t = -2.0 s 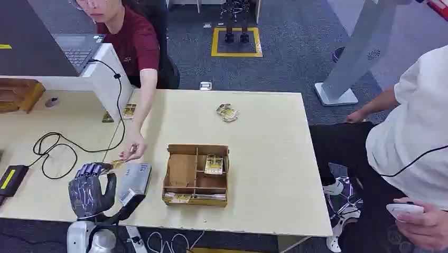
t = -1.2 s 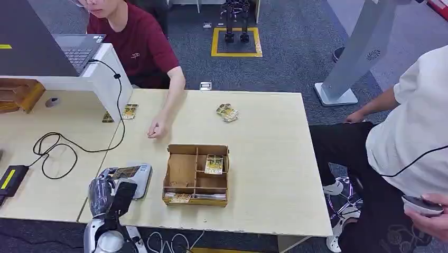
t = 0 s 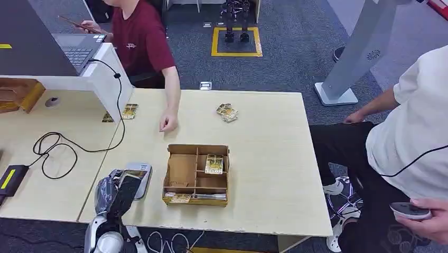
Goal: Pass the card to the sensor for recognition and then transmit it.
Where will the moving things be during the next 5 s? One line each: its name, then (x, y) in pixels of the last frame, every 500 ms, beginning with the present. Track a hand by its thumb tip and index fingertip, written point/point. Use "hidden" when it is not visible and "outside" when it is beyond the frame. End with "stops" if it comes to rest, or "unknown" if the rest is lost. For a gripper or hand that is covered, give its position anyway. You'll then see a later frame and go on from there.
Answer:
yellow printed card: (133, 175) (131, 175) (130, 173) (131, 173) (133, 173) (130, 167) (120, 151) (108, 130) (108, 118) (116, 115) (129, 114)
white handheld controller: (411, 211) (393, 217) (383, 217) (390, 209) (396, 202) (400, 193) (399, 183) (385, 166) (374, 158) (375, 159) (400, 159)
robot hand: (123, 178)/(120, 172) (121, 178)/(118, 171) (121, 177)/(118, 170) (123, 177)/(120, 170) (125, 176)/(123, 170) (123, 171)/(119, 166) (114, 158)/(107, 154) (104, 137)/(95, 133) (105, 125)/(96, 122) (116, 124)/(101, 117) (133, 134)/(104, 111)
right-side hand of person in red: (161, 127)/(161, 131) (155, 129)/(155, 133) (153, 126)/(156, 131) (154, 127)/(155, 132) (155, 128)/(154, 133) (155, 128)/(154, 134) (154, 128)/(152, 134) (154, 127)/(153, 133) (142, 118)/(143, 124) (127, 106)/(129, 114) (138, 107)/(141, 116)
right-side hand of person in white: (412, 201)/(396, 218) (389, 207)/(380, 224) (379, 206)/(370, 224) (388, 200)/(376, 216) (398, 193)/(381, 208) (401, 184)/(384, 198) (395, 171)/(383, 186) (380, 155)/(370, 170) (369, 148)/(358, 162) (370, 149)/(357, 161) (397, 152)/(383, 163)

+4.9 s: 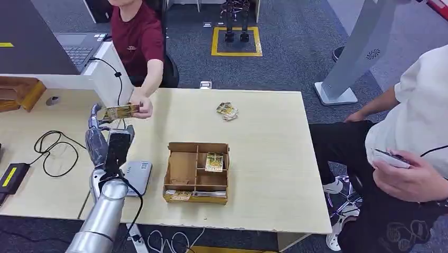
yellow printed card: (122, 112) (158, 121) (154, 122) (146, 117) (147, 118) (148, 121) (135, 119) (130, 114) (125, 115) (124, 108) (128, 107)
yellow printed card: (179, 196) (179, 196) (178, 196) (179, 195) (179, 195) (179, 195) (179, 195) (179, 195) (179, 193) (174, 185) (158, 158)
black smartphone: hidden hidden (73, 24) (74, 21) (77, 21) (79, 25) (76, 30) (79, 27) (82, 23) (82, 21) (79, 20)
white handheld controller: (392, 159) (434, 157) (438, 154) (432, 147) (415, 146) (405, 152) (404, 155) (407, 154) (409, 153) (443, 138) hidden
robot hand: (130, 126)/(99, 106) (147, 165)/(124, 132) (156, 192)/(141, 155) (173, 218)/(167, 181) (186, 221)/(186, 187) (192, 211)/(196, 180) (187, 202)/(188, 170) (184, 198)/(185, 172) (180, 196)/(181, 185) (173, 188)/(174, 181) (155, 162)/(156, 155)
right-side hand of person in red: (133, 105)/(135, 114) (158, 117)/(163, 124) (156, 119)/(158, 126) (151, 117)/(149, 125) (147, 117)/(148, 121) (144, 119)/(144, 123) (137, 115)/(137, 121) (132, 111)/(131, 117) (124, 112)/(122, 117) (121, 105)/(120, 114) (123, 105)/(125, 111)
left-side hand of person in red: outside (79, 24)/(78, 30) (87, 16)/(80, 23) (80, 17)/(68, 16) (82, 17)/(69, 16) (82, 17)/(76, 27) (74, 23)/(76, 30) (80, 23)/(77, 29) (85, 20)/(79, 25) (85, 18)/(79, 23) (80, 17)/(73, 21)
right-side hand of person in white: (391, 152)/(374, 161) (422, 153)/(420, 168) (423, 150)/(426, 165) (416, 142)/(419, 156) (398, 143)/(403, 157) (390, 150)/(395, 163) (388, 153)/(394, 165) (391, 154)/(396, 165) (394, 153)/(398, 163) (433, 138)/(433, 149) outside

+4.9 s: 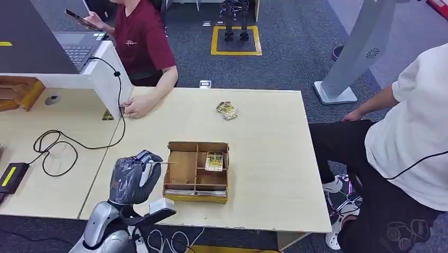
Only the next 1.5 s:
yellow printed card: (162, 163) (143, 140) (129, 122) (130, 124)
black smartphone: (83, 20) (63, 21) (46, 22) hidden
robot hand: (158, 166)/(160, 159) (143, 143)/(143, 136) (131, 126)/(130, 119) (130, 127)/(130, 120)
right-side hand of person in red: (122, 105)/(125, 111) (124, 106)/(125, 113) (128, 110)/(128, 117) (137, 122)/(134, 128)
left-side hand of person in red: (85, 17)/(77, 22) (58, 13)/(55, 19) (36, 9)/(38, 16) outside

